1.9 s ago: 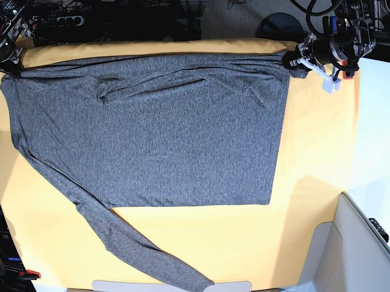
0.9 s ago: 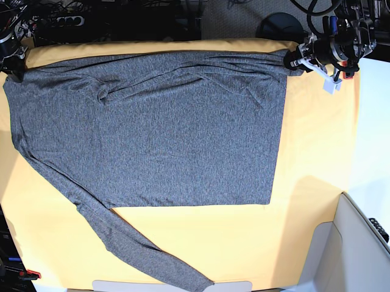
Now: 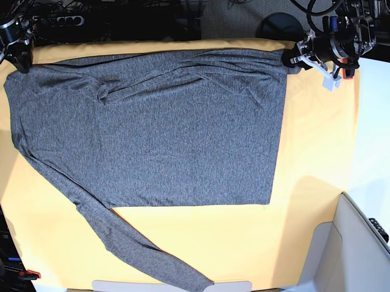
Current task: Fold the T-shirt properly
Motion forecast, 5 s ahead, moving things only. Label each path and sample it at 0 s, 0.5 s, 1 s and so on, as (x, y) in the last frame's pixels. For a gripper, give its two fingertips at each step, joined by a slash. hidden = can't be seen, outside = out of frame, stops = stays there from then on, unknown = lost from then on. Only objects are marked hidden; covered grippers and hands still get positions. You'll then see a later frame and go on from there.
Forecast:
robot's left gripper: (288, 58)/(284, 60) (288, 55)/(283, 57) (289, 50)/(285, 51) (295, 49)/(288, 52) (295, 49)/(289, 52) (326, 65)/(319, 69) (323, 77)/(317, 79) (314, 115)/(307, 112) (301, 128)/(290, 123) (310, 166)/(300, 165) (285, 199)/(270, 204)
robot's right gripper: (34, 67)/(36, 63) (36, 60)/(38, 56) (49, 24)/(52, 19) (48, 21)/(51, 16) (23, 32)/(26, 27) (14, 33)/(17, 29) outside outside (34, 202)/(24, 205) (84, 211)/(75, 212) (104, 212)/(95, 214)

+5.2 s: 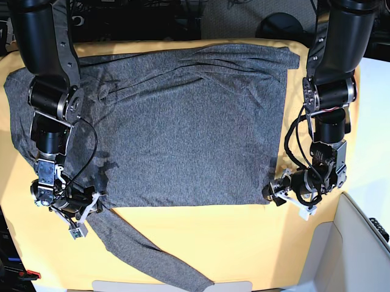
robot's left gripper: (278, 188)/(263, 195) (287, 187)/(273, 195) (268, 190)/(254, 197) (260, 191)/(246, 199) (256, 195)/(256, 195) (256, 191)/(255, 192) (256, 188)/(255, 188) (256, 188)/(255, 188) (256, 188)/(255, 188) (255, 187)/(255, 187) (260, 186)/(259, 187)
robot's right gripper: (102, 207)/(93, 209) (103, 207)/(94, 209) (108, 197)/(99, 199) (105, 196)/(96, 198) (104, 196)/(95, 198) (76, 208)/(62, 209) (63, 187)/(48, 187) (51, 179)/(37, 179) (62, 182)/(48, 182) (61, 183)/(60, 183) (46, 185)/(46, 185)

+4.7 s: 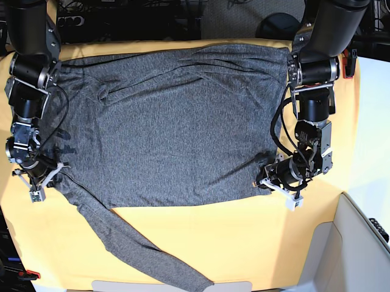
grey long-sleeved T-shirt: (151, 136) (151, 134) (151, 131) (150, 128) (150, 128) (150, 128) (150, 128) (149, 127) (149, 127) (149, 124) (148, 118)
robot's left gripper: (257, 182)/(256, 183) (266, 182)/(265, 182) (274, 172)/(273, 172) (282, 162)/(281, 162) (281, 161)/(280, 161) (281, 161)/(280, 161) (269, 158)/(268, 158) (269, 158)/(269, 158) (270, 157)/(269, 157) (270, 162)/(269, 161) (270, 150)/(269, 149)
robot's right gripper: (53, 183)/(53, 183) (44, 182)/(43, 182) (22, 167)/(22, 167) (30, 163)/(27, 163) (66, 196)/(54, 195) (61, 183)/(49, 182) (64, 171)/(52, 170) (75, 172)/(65, 172) (68, 171)/(68, 171) (52, 167)/(51, 167) (39, 144)/(38, 144)

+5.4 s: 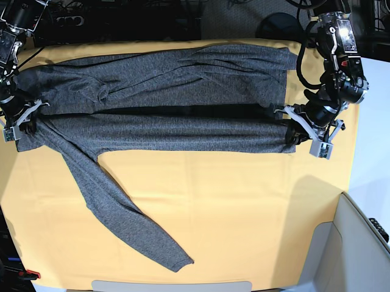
grey long-sleeved T-shirt: (147, 113) (144, 107) (142, 105) (142, 105) (142, 105) (142, 105) (142, 105) (142, 105) (143, 104) (144, 103) (145, 101)
robot's left gripper: (286, 141)/(285, 140) (286, 124)/(285, 124) (282, 115)/(277, 114) (286, 117)/(274, 114) (286, 125)/(274, 121) stops
robot's right gripper: (34, 131)/(34, 131) (34, 124)/(34, 124) (39, 123)/(30, 124) (32, 138)/(21, 139) (63, 189)/(52, 190) (97, 189)/(87, 190) (106, 174)/(96, 176) (106, 174)/(106, 175) (108, 181)/(107, 181) (112, 147)/(112, 148) (117, 97)/(117, 98)

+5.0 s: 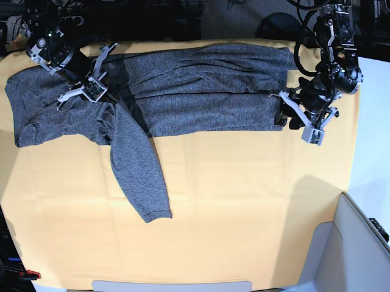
robot's left gripper: (286, 125)/(274, 121) (283, 124)/(271, 121) (283, 125)/(271, 121) (283, 124)/(271, 121) (281, 119)/(269, 116) stops
robot's right gripper: (117, 97)/(117, 98) (119, 79)/(118, 80) (135, 89)/(123, 101) (145, 162)/(135, 168) (167, 183)/(158, 188) (158, 179)/(150, 183) (153, 176)/(145, 180) (157, 175)/(149, 179) (173, 173)/(165, 178) (168, 173)/(160, 178) (160, 174)/(156, 175)

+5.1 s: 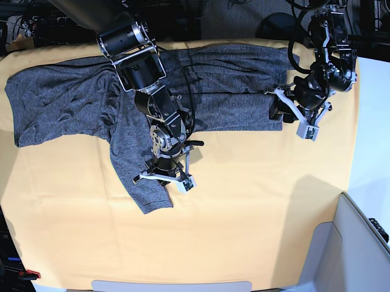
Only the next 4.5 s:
robot's left gripper: (280, 119)/(269, 116) (280, 119)/(270, 117) (281, 123)/(271, 120) (281, 124)/(271, 122) (301, 128)/(291, 127) (301, 127)/(291, 126) (300, 127)/(290, 126) (312, 121)/(297, 121) (306, 97)/(296, 100) (301, 97)/(290, 99)
robot's right gripper: (159, 173)/(158, 173) (188, 165)/(187, 165) (218, 128)/(217, 128) (228, 114)/(228, 115) (247, 98)/(246, 99) (249, 95)/(249, 95) (247, 61)/(240, 76) (260, 105)/(248, 121) (197, 146)/(177, 154) (134, 146)/(115, 147)

